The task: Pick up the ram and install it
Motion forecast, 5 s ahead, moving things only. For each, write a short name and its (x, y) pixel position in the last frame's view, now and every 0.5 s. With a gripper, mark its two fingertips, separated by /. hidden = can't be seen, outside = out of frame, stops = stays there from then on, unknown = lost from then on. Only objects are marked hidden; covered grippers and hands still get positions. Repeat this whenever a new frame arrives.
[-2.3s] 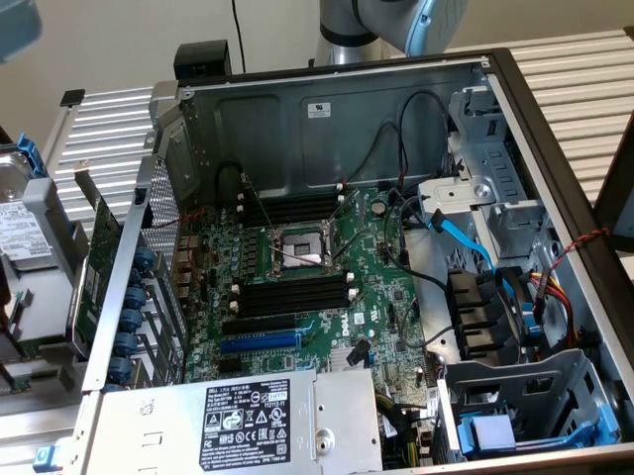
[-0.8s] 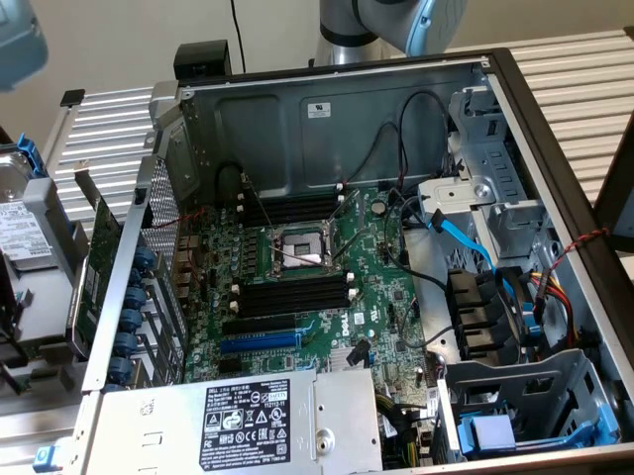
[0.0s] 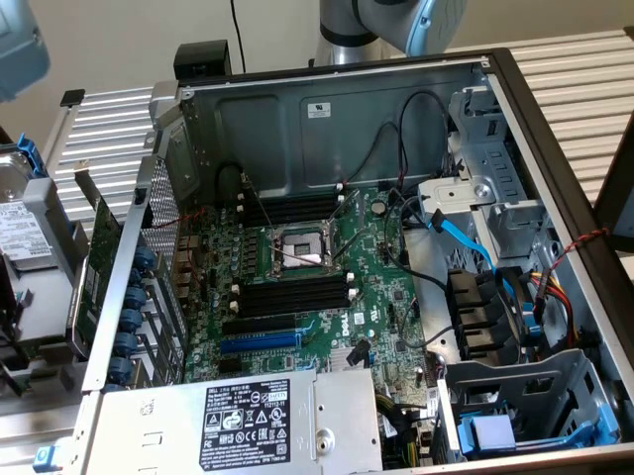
green RAM stick: (4, 376) (4, 374) (4, 372) (3, 362) (2, 350) (1, 338) (0, 324) (0, 302) (0, 280) (0, 258) (0, 236)

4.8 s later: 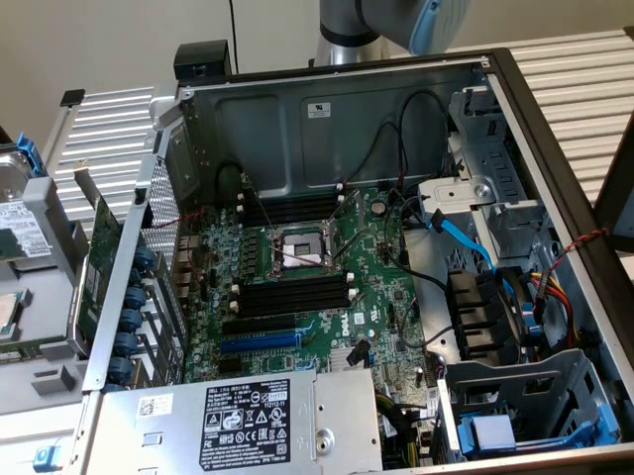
green RAM stick: (0, 244) (0, 223) (0, 205) (0, 188) (1, 180) (3, 172) (4, 164) (14, 158) (28, 155) (43, 152) (58, 149)
black two-finger gripper: outside outside outside outside outside outside (24, 155)/(20, 160) (34, 154)/(30, 159) (50, 151)/(46, 156) (66, 148)/(63, 153) (83, 146)/(80, 151)

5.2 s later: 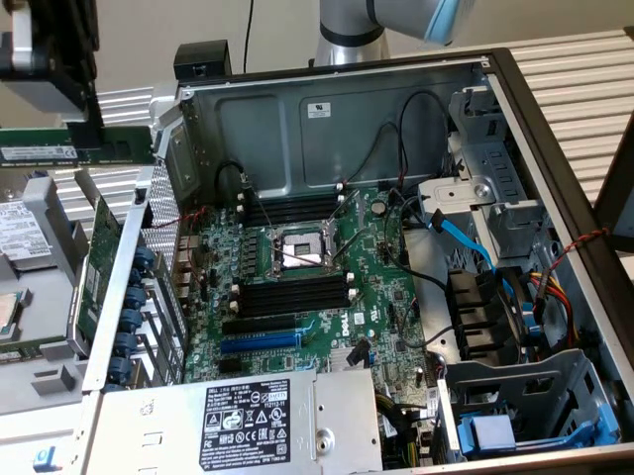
green RAM stick: (63, 147) (91, 143) (120, 140) (150, 138) (180, 138) (201, 138) (219, 138) (238, 138) (253, 138) (255, 137) (262, 134)
black two-finger gripper: (89, 144)/(86, 149) (117, 140)/(115, 145) (147, 137)/(145, 142) (177, 134)/(175, 139) (207, 134)/(206, 139) (227, 133)/(227, 138) (246, 133)/(245, 138) (264, 133)/(264, 138) (279, 132)/(279, 137) (280, 131)/(280, 136) (287, 127)/(287, 132)

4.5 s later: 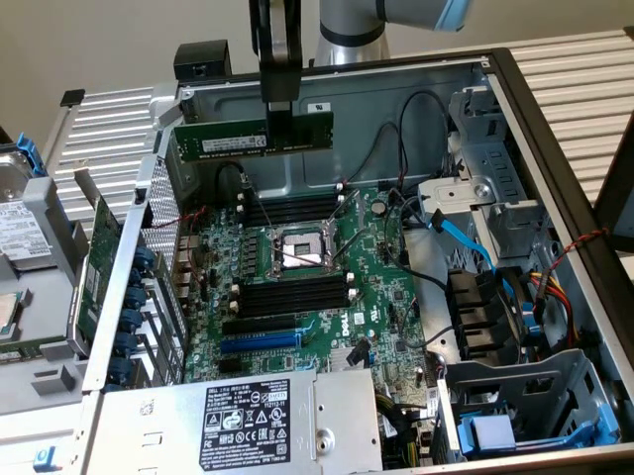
green RAM stick: (255, 137) (262, 134) (267, 131) (272, 130) (274, 129) (276, 128) (278, 129) (279, 133) (279, 141) (279, 151) (280, 161)
black two-finger gripper: (280, 131)/(280, 136) (287, 127)/(287, 132) (292, 125)/(292, 130) (297, 123)/(297, 128) (299, 122)/(299, 127) (300, 122)/(300, 127) (300, 122)/(300, 127) (300, 126)/(300, 131) (301, 135)/(301, 140) (301, 145)/(301, 150) (301, 155)/(301, 160)

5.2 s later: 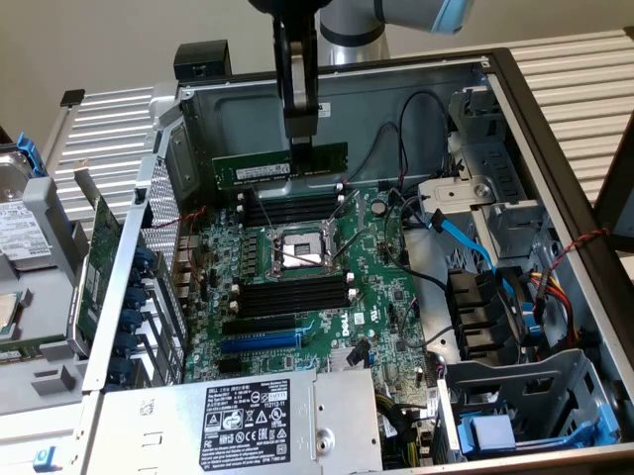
green RAM stick: (280, 165) (281, 174) (282, 183) (283, 192) (284, 200) (284, 209) (285, 214) (286, 221) (286, 229) (287, 234) (287, 237)
black two-finger gripper: (301, 159)/(301, 164) (301, 169)/(301, 173) (302, 177)/(302, 182) (303, 186)/(303, 191) (304, 194)/(304, 199) (304, 203)/(304, 208) (304, 209)/(304, 213) (304, 215)/(304, 220) (304, 223)/(304, 228) (304, 228)/(304, 233) (305, 232)/(305, 237)

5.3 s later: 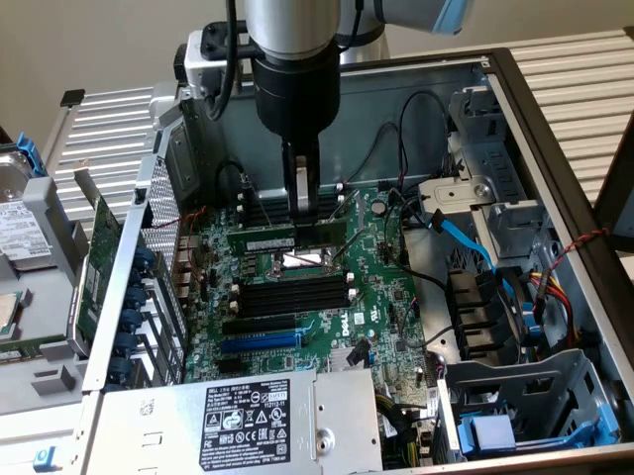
green RAM stick: (287, 238) (288, 241) (289, 246) (290, 253) (290, 260) (291, 266) (291, 270) (291, 274) (290, 277) stops
black two-finger gripper: (305, 234)/(305, 238) (307, 237)/(307, 241) (309, 241)/(309, 246) (309, 249)/(309, 253) (309, 255)/(309, 260) (309, 261)/(309, 266) (310, 265)/(310, 270) (310, 269)/(310, 274) (309, 272)/(309, 277) stops

